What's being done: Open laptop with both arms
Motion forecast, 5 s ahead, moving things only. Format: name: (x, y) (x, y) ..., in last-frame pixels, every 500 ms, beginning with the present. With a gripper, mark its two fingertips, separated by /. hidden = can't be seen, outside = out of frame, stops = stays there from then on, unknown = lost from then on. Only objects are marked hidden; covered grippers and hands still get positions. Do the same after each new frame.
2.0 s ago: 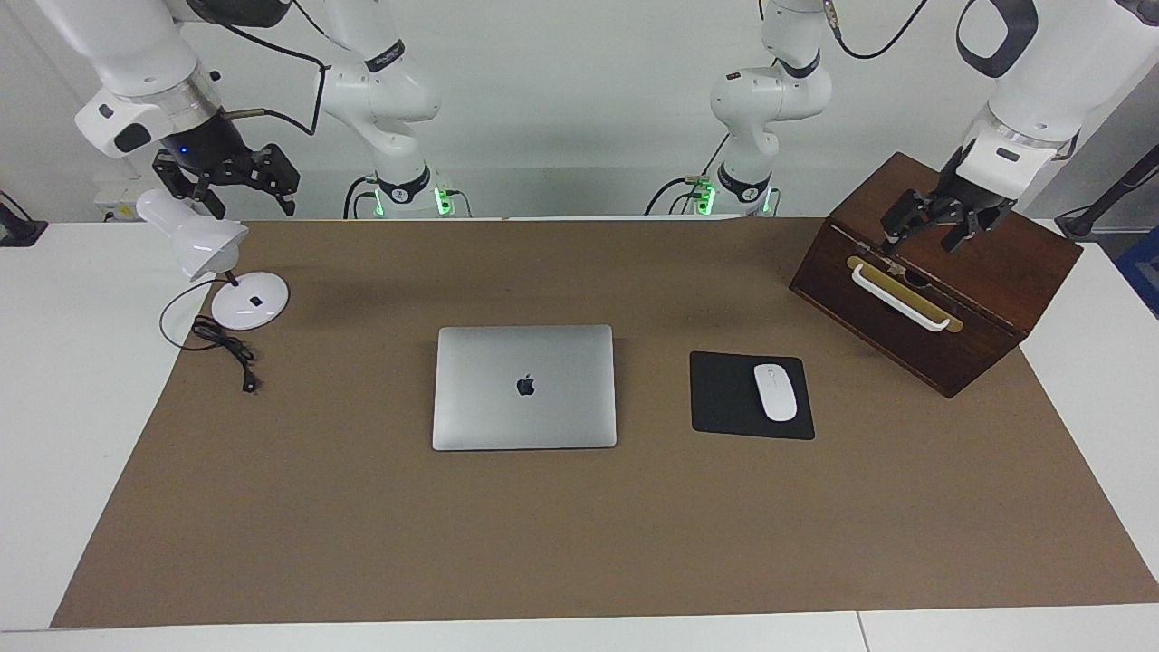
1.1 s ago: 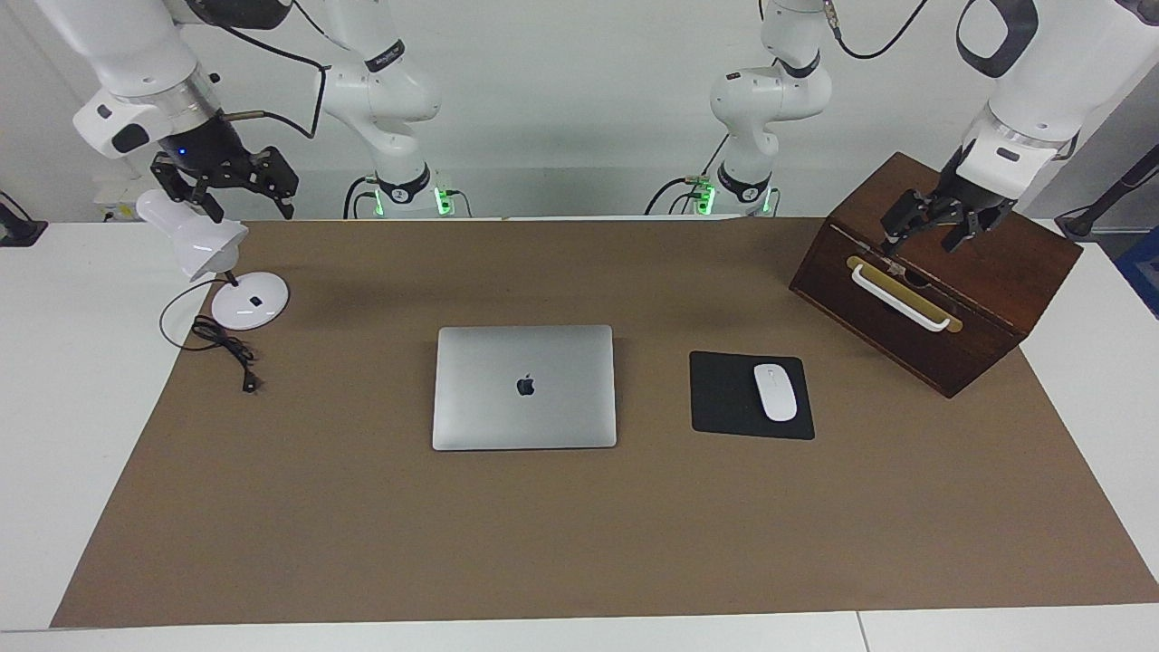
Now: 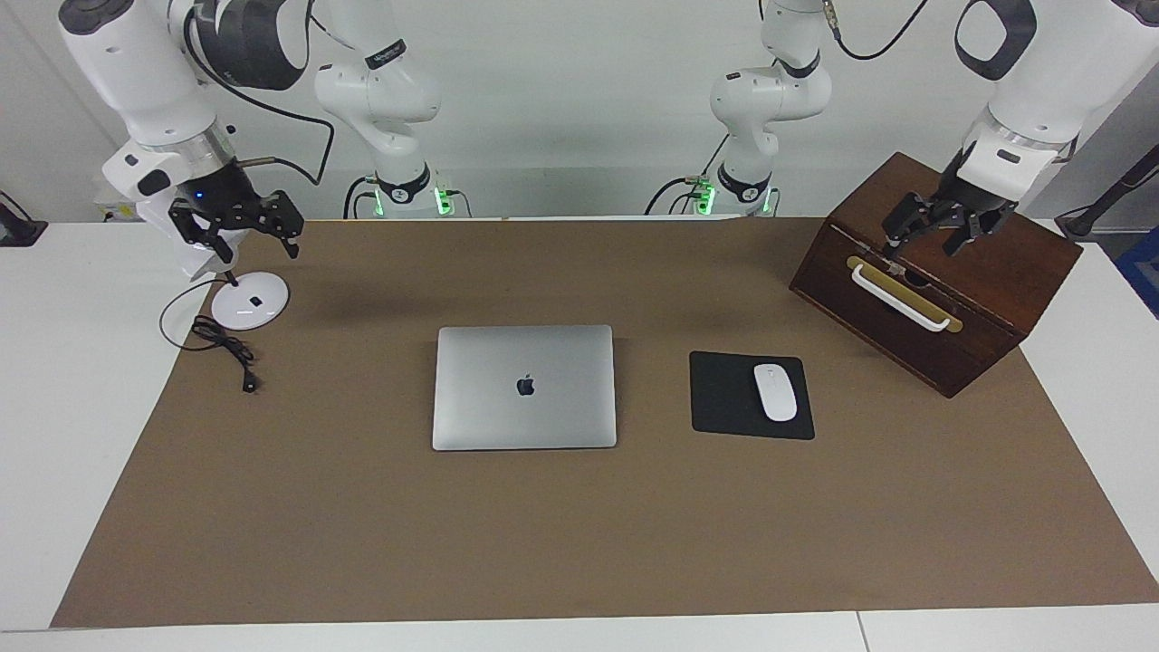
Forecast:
robot's left gripper: (894, 253)/(949, 249) (898, 259)/(925, 255) (901, 271)/(902, 271) (844, 298)/(844, 298) (795, 313)/(796, 313) (728, 327)/(728, 327) (685, 320)/(686, 320) (647, 318)/(647, 318) (631, 319)/(632, 319) (623, 331)/(623, 331) (609, 342)/(610, 342)
robot's right gripper: (237, 263)/(297, 258) (278, 285)/(332, 277) (325, 285)/(373, 279) (386, 276)/(428, 276) (444, 280)/(480, 282) (462, 281)/(497, 282) (464, 285)/(499, 286) (464, 293)/(499, 296) (466, 303)/(500, 307) stops

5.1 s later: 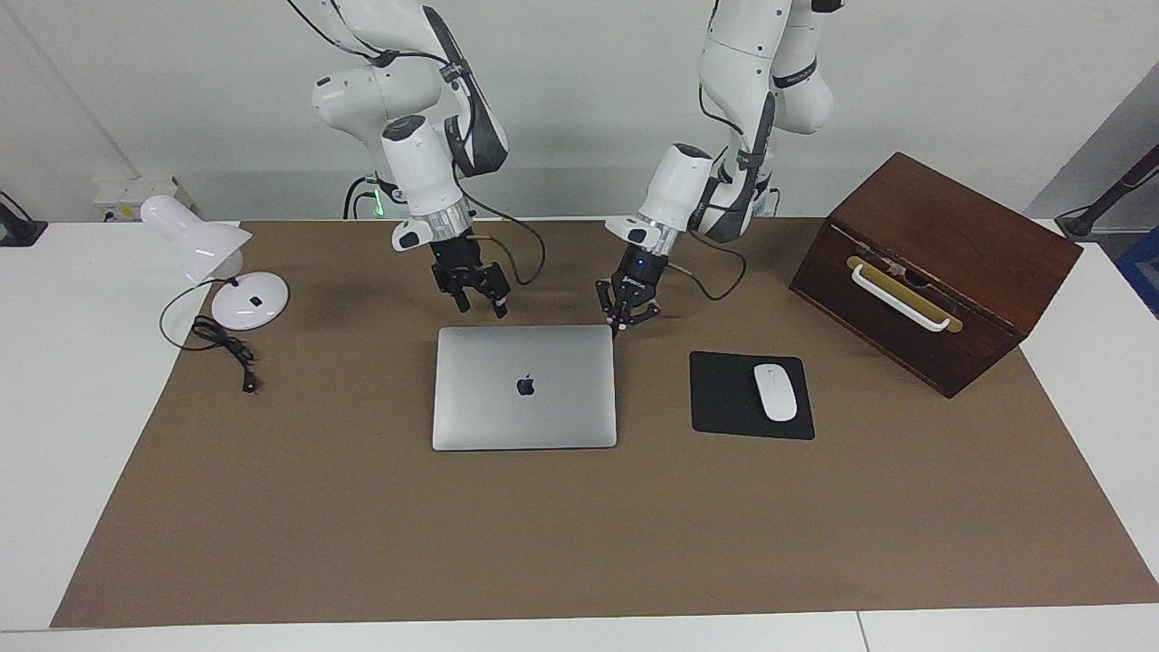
robot's right gripper: (467, 311)/(502, 316) (467, 311)/(502, 316) (469, 313)/(504, 318) (472, 318)/(507, 323) (477, 326)/(512, 330) (480, 331)/(515, 335) (484, 334)/(520, 337) (495, 344)/(532, 346) (500, 359)/(538, 360) (506, 366)/(545, 366) (512, 371)/(552, 370)

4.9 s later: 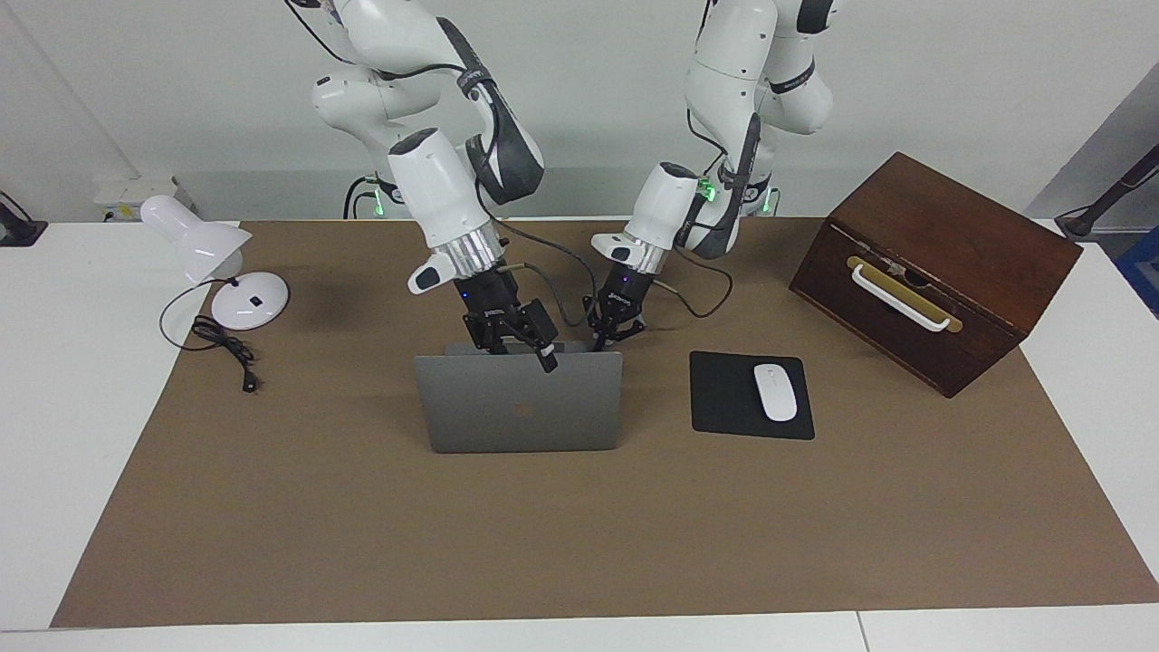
robot's left gripper: (597, 355)/(597, 355) (597, 355)/(597, 355) (597, 355)/(597, 355) (597, 355)/(597, 355) (597, 355)/(597, 356) (596, 356)/(597, 356) (592, 360)/(593, 361) (589, 349)/(590, 349) (619, 330)/(619, 331) (671, 297)/(671, 297) (743, 263)/(743, 263)
robot's right gripper: (510, 370)/(550, 369) (509, 378)/(550, 375) (502, 388)/(545, 385) (499, 397)/(542, 394) (499, 402)/(542, 400) (522, 380)/(567, 380) (527, 293)/(580, 300) (427, 229)/(486, 235) (275, 197)/(346, 193) (185, 227)/(265, 218) (202, 272)/(274, 264)

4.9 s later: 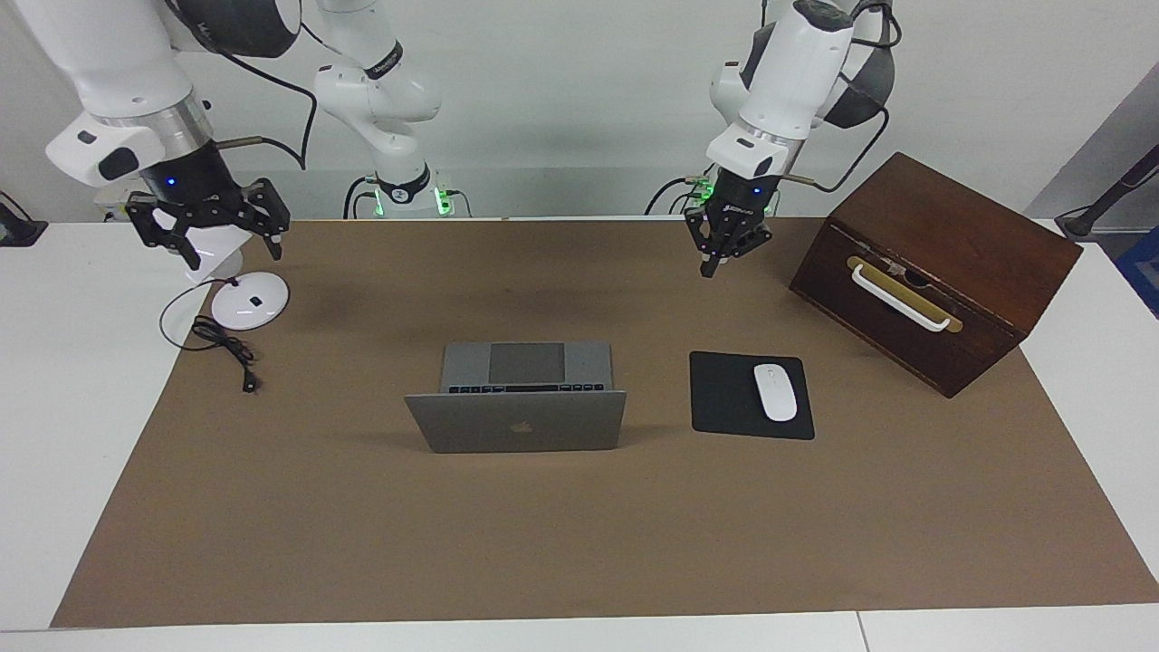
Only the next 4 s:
robot's left gripper: (723, 268)/(724, 268) (809, 249)/(809, 249) (873, 232)/(876, 232) (882, 222)/(931, 228) (892, 217)/(950, 221) (906, 212)/(964, 213) (895, 224)/(951, 224) stops
robot's right gripper: (202, 269)/(276, 261) (214, 270)/(283, 267) (260, 267)/(327, 260) (307, 259)/(373, 251) (288, 261)/(355, 253) (265, 262)/(333, 256) (258, 262)/(327, 255) (244, 262)/(312, 256) (245, 262)/(313, 256)

